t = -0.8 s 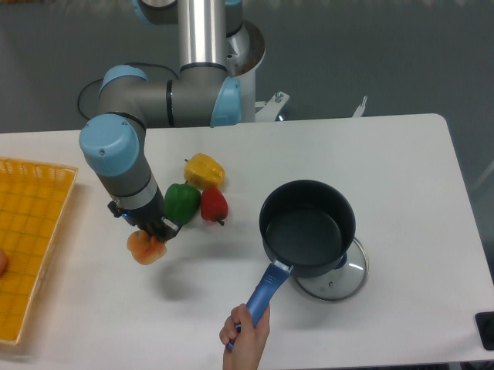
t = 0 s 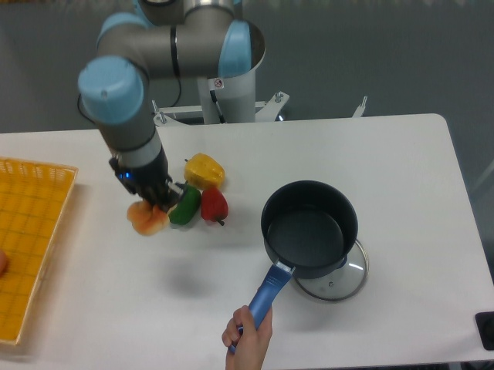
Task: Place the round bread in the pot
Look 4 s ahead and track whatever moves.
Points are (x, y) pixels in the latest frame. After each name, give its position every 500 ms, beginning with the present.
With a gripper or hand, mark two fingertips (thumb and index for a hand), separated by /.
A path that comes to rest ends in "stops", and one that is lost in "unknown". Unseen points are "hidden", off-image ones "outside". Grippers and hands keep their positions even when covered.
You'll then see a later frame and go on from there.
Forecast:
round knotted bread: (147, 217) (187, 201) (240, 187) (290, 200) (319, 217) (311, 223) (290, 217) (222, 234) (171, 239)
dark pot with blue handle: (305, 238) (306, 238) (307, 238) (303, 238) (303, 238) (304, 240) (291, 241) (224, 258) (172, 262)
human hand: (245, 307)/(236, 314) (246, 307)/(237, 314) (246, 308)/(237, 314) (244, 306)/(235, 313) (245, 305)/(235, 312) (246, 306)/(237, 313) (236, 310)/(227, 317) (183, 343)/(175, 350) (137, 347)/(129, 355)
gripper: (168, 206)/(168, 206) (169, 178)/(169, 178) (258, 176)/(258, 176) (316, 185)/(316, 185) (335, 207)/(335, 207) (347, 219)/(316, 214) (350, 217)/(313, 210) (362, 193)/(315, 184) (379, 171)/(338, 151)

